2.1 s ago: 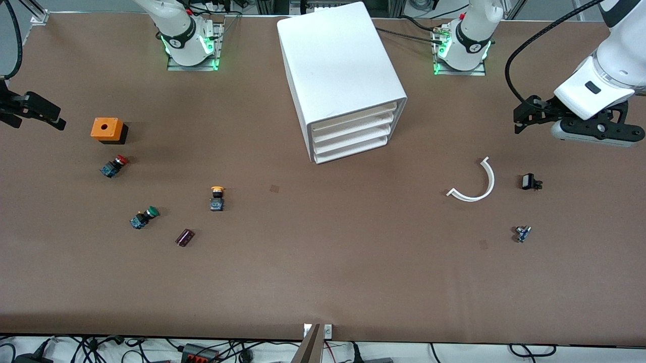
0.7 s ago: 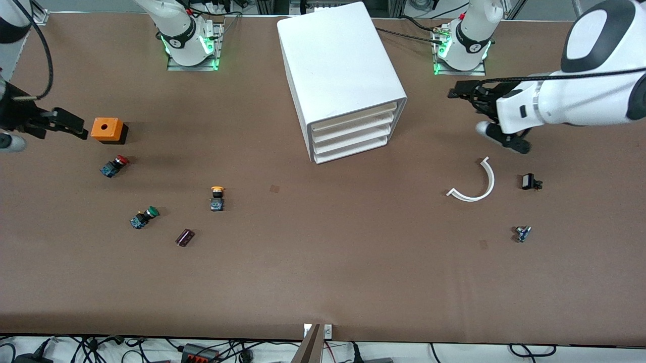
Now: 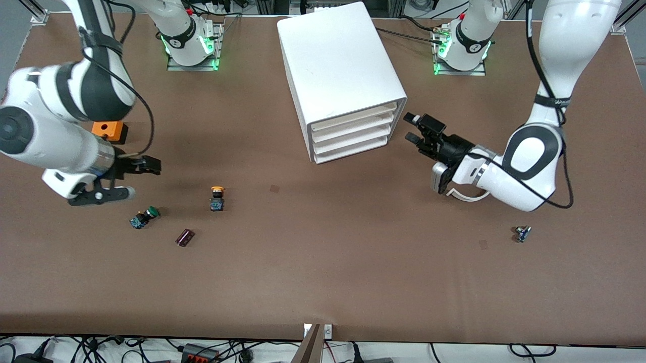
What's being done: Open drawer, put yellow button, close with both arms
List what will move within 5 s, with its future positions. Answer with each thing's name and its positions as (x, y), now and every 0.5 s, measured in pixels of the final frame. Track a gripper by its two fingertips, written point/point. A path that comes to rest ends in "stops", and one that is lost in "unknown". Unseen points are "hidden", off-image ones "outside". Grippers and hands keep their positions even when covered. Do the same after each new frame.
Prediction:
yellow push button: (217, 198) (217, 198) (217, 198) (217, 198) (217, 198) (214, 201) (203, 209) (195, 214) hidden (321, 163) (350, 149)
white drawer: (342, 75) (342, 75) (342, 75) (342, 75) (343, 78) (347, 92) (353, 109) stops
robot's left gripper: (405, 116)/(405, 134) (386, 124)/(386, 138) (376, 112)/(375, 127) (368, 110)/(368, 115) (368, 111)/(367, 114) (374, 125)/(373, 128) (383, 148)/(383, 151) (387, 148)/(387, 158) (402, 153)/(416, 162) (425, 171)/(453, 173) (449, 192)/(481, 191)
robot's right gripper: (122, 176)/(156, 172) (165, 199)/(194, 194) (192, 207)/(219, 203) (201, 205)/(227, 200) (206, 203)/(224, 200) (209, 205)/(220, 203) (196, 215)/(209, 212) (198, 219)/(213, 215) (262, 190)/(277, 184) (312, 169)/(327, 162) (344, 154)/(359, 149)

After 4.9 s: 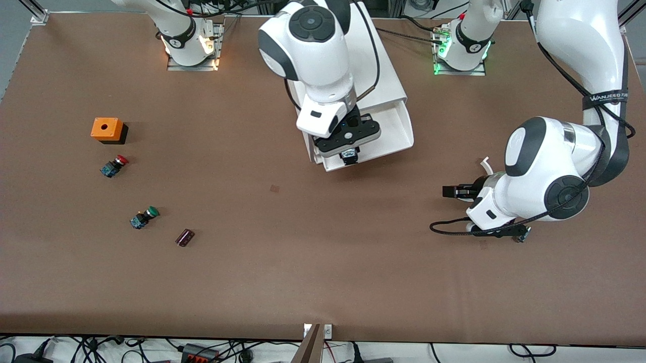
yellow push button: (348, 150) (356, 145) hidden hidden hidden (360, 134) (360, 134) (360, 134) (357, 126) (353, 118) hidden
white drawer: (354, 113) (354, 113) (354, 113) (354, 113) (354, 113) (354, 113) (354, 113) (354, 113) (351, 105) (349, 97) (346, 87)
robot's left gripper: (447, 190)/(478, 190) (455, 198)/(489, 197) (459, 199)/(492, 198) (459, 199)/(492, 198) (459, 199)/(492, 198) (450, 203)/(483, 200) (394, 194)/(424, 189) (362, 175)/(392, 169) (356, 158)/(385, 153) (350, 149)/(379, 142) (343, 137)/(372, 131)
robot's right gripper: (341, 156)/(356, 151) (349, 150)/(362, 145) (349, 141)/(362, 137) (352, 139)/(365, 134) (341, 143)/(371, 133) (290, 168)/(326, 163) (212, 208)/(249, 208) (140, 219)/(176, 223) (87, 210)/(124, 217) (14, 175)/(55, 179) (4, 157)/(47, 159)

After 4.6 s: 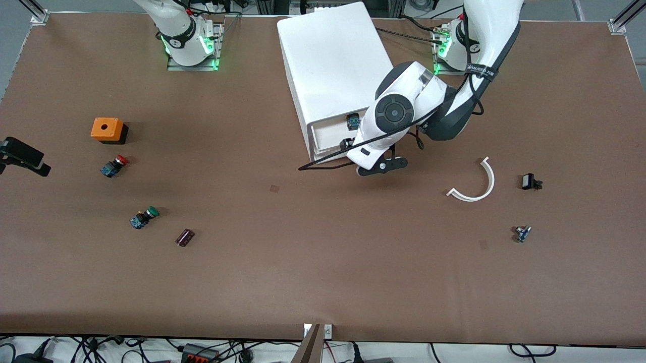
white drawer: (348, 95) (345, 85) (342, 75) stops
robot's left gripper: (350, 148)/(378, 141) (342, 134)/(371, 128) (340, 130)/(368, 125) (343, 132)/(371, 127) (382, 160)/(414, 157) (454, 170)/(490, 174) (505, 159)/(544, 165) (522, 152)/(561, 154) (518, 138)/(557, 141) stops
robot's right gripper: (5, 171)/(47, 173) (4, 153)/(48, 155) (21, 138)/(63, 140) (20, 138)/(62, 140) (21, 137)/(63, 139) stops

